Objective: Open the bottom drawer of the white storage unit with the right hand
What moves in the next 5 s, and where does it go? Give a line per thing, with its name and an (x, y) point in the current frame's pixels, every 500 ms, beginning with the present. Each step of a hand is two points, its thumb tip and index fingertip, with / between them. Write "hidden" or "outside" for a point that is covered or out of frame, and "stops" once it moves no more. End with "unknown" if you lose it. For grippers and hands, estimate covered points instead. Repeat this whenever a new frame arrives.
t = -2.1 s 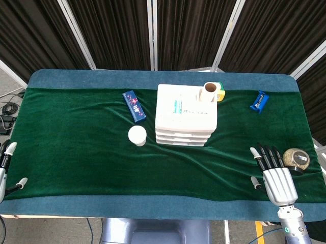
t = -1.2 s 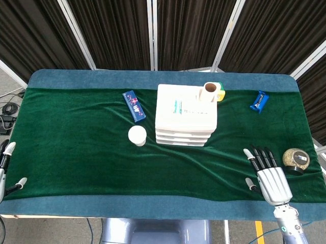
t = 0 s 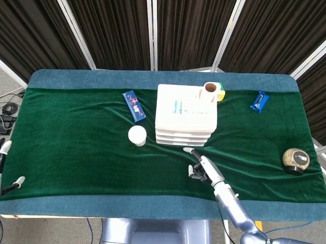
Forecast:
right robot hand: (190, 166)/(184, 149) (182, 161)/(179, 144) (179, 157)/(177, 141) (179, 156)/(176, 140) (178, 155)/(175, 139) (176, 154)/(174, 139) (178, 154)/(174, 142) (180, 157)/(173, 148) (186, 159)/(179, 148) (193, 159)/(186, 146) (196, 152)/(189, 140)

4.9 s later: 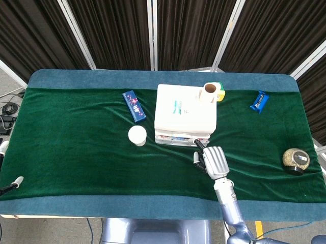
clear drawer with colourful items: (182, 130) (182, 130) (182, 130) (182, 134) (183, 139) (184, 142) (185, 145) (186, 148) (187, 151) stops
right robot hand: (196, 152)/(189, 140) (197, 151)/(191, 139) (196, 151)/(191, 140) (195, 152)/(191, 144) (197, 154)/(194, 147) (200, 156)/(196, 149) (201, 159)/(198, 153) (205, 163)/(201, 157) (208, 165)/(204, 159) (207, 164)/(205, 157) (219, 163)/(215, 146)

